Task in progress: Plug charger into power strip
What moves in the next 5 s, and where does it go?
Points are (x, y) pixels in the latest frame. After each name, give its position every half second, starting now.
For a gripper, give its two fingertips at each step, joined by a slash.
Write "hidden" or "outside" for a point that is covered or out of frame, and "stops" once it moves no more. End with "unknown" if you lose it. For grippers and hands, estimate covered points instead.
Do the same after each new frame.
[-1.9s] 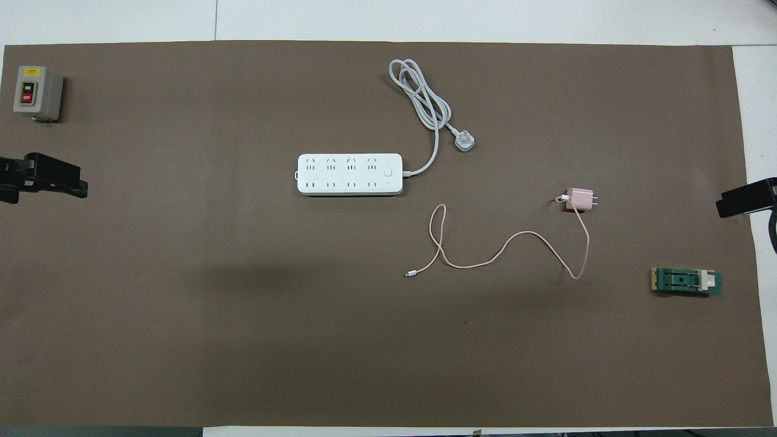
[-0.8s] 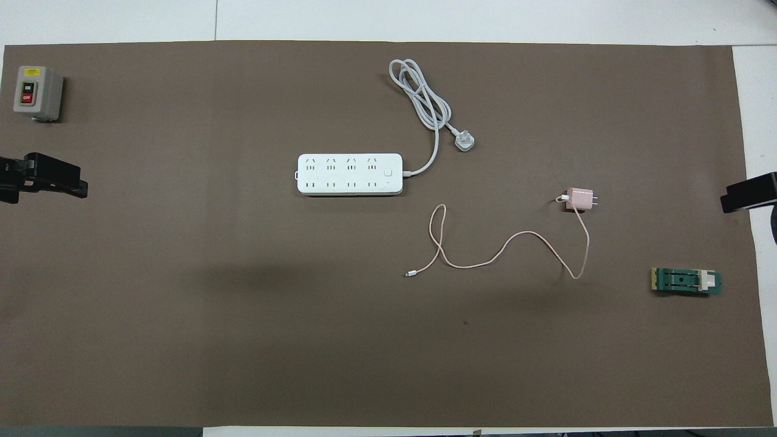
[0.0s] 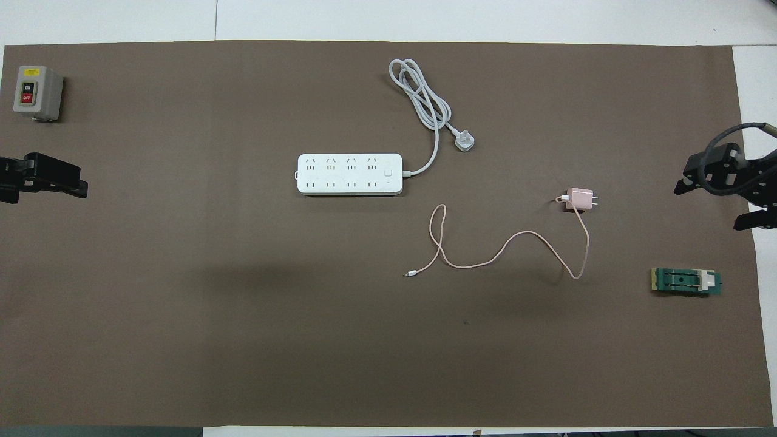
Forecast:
pink charger with cable: (580, 199) (580, 199) (580, 199) (580, 199) (580, 199) (580, 199) (580, 199) (580, 199) (580, 197) (577, 189) (564, 180)
robot's left gripper: (79, 190)/(14, 196) (79, 190)/(14, 196) (79, 190)/(14, 196) (79, 190)/(14, 196) (79, 190)/(14, 196) (79, 190)/(14, 197) (88, 191)/(25, 195) (144, 198)/(97, 204) (202, 188)/(171, 195) (251, 165)/(240, 180) (296, 163)/(300, 180)
robot's right gripper: (737, 221)/(680, 188) (693, 211)/(659, 164) (646, 202)/(626, 154) (619, 205)/(608, 159) (602, 213)/(591, 170) (590, 215)/(581, 174) (584, 218)/(577, 177) (580, 218)/(574, 181) (576, 209)/(573, 187) (574, 206)/(571, 184) (561, 193)/(557, 169)

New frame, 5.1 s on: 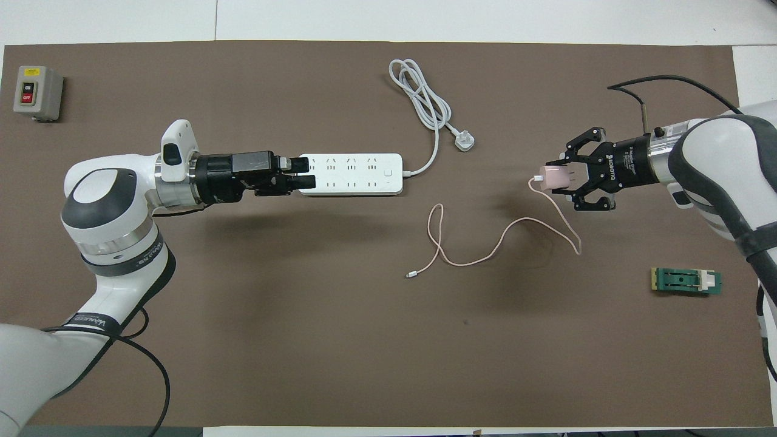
pink charger with cable: (556, 177) (509, 167) (448, 171) (387, 186) (365, 193) stops
robot's left gripper: (306, 164)/(312, 180) (330, 170)/(337, 182) (328, 170)/(335, 182) (330, 174)/(336, 187) (338, 173)/(344, 187) (340, 174)/(346, 188) (343, 176)/(349, 189) (354, 180)/(359, 193) (365, 182)/(368, 195) stops
robot's right gripper: (552, 191)/(549, 167) (513, 181)/(510, 155) (438, 189)/(436, 161) (383, 200)/(381, 171) (362, 212)/(360, 183) (366, 207)/(366, 179) stops

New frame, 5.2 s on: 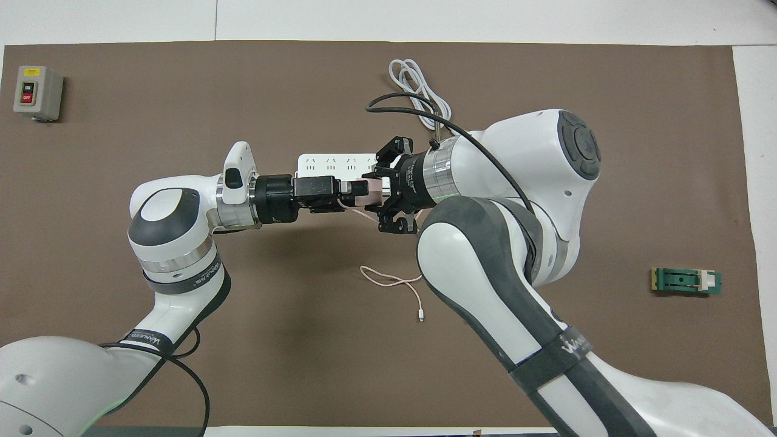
pink charger with cable: (369, 191) (369, 191) (369, 191) (361, 181) (338, 162) (317, 158) (285, 162) (249, 167) (209, 172) (195, 168) (182, 164)
robot's left gripper: (365, 186)/(367, 196) (371, 188)/(371, 191) (371, 188)/(371, 191) (364, 181)/(365, 184) (337, 153)/(336, 159) (321, 154)/(316, 159) (287, 161)/(278, 162) (253, 165)/(240, 166) (219, 170)/(203, 172) (201, 160)/(184, 164) (194, 158)/(179, 166)
robot's right gripper: (369, 207)/(367, 179) (369, 207)/(368, 179) (369, 208)/(368, 178) (373, 220)/(370, 166) (385, 208)/(383, 154) (424, 182)/(422, 126) (479, 158)/(476, 99) (564, 161)/(544, 105) (632, 170)/(591, 131) (695, 171)/(635, 162) (735, 192)/(671, 196)

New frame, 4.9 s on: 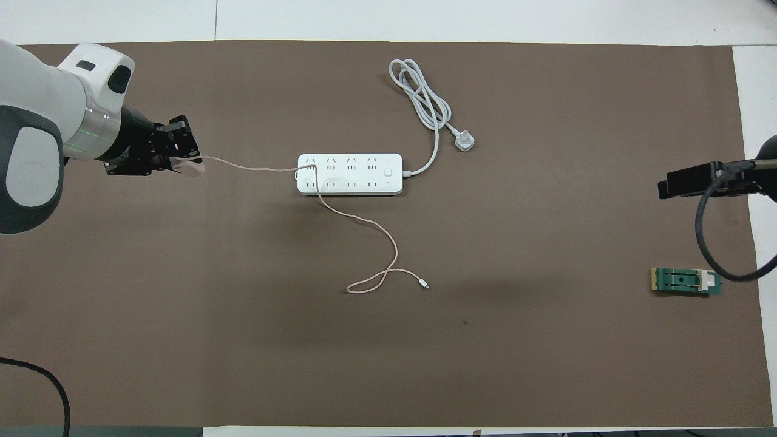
pink charger with cable: (187, 165) (160, 160) (182, 147) (249, 172) (299, 188) (302, 183) (297, 176) (310, 182) stops
robot's left gripper: (196, 157)/(180, 165) (169, 153)/(156, 167) (185, 138)/(179, 155) (238, 159)/(238, 177) (304, 184)/(307, 200) (300, 174)/(302, 190) (294, 167)/(295, 182) (309, 174)/(308, 188) stops
robot's right gripper: (727, 187)/(664, 189) (761, 223)/(693, 230) (771, 221)/(702, 227) (774, 220)/(705, 226) outside/(714, 223) outside/(713, 224) outside/(706, 219) (774, 213)/(703, 219) stops

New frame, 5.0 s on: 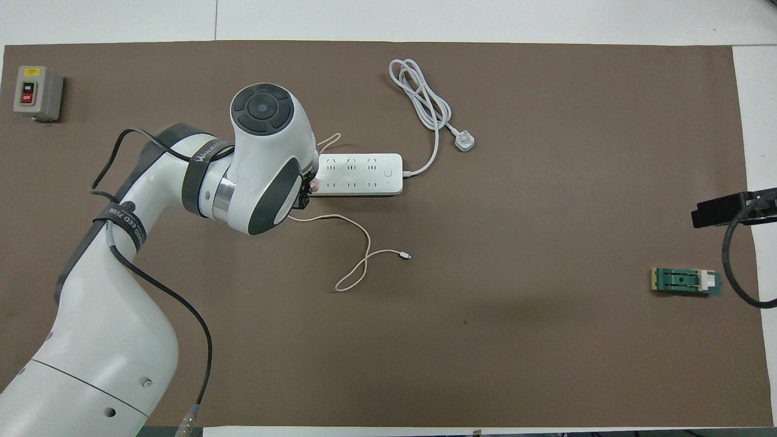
robot's left gripper: (307, 176)/(306, 190) (307, 176)/(306, 190) (307, 176)/(306, 190) (307, 175)/(305, 190) (308, 177)/(307, 191) (309, 177)/(308, 191) (317, 178)/(315, 196) (296, 167)/(292, 194) (237, 151)/(224, 182) (147, 174)/(118, 198) (60, 214)/(19, 228)

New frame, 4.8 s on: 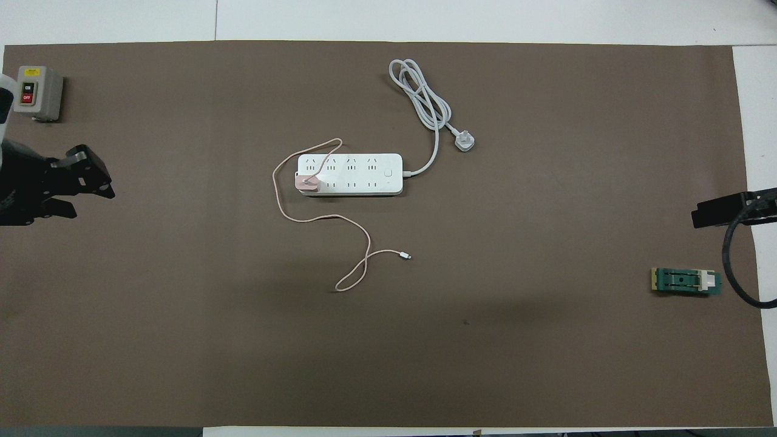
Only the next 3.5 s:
robot's left gripper: (104, 192)/(68, 211) (31, 221)/outside (51, 219)/outside (63, 216)/outside (76, 217)/(6, 230) (88, 210)/(19, 219) (78, 190)/(8, 199) (73, 191)/(2, 200)

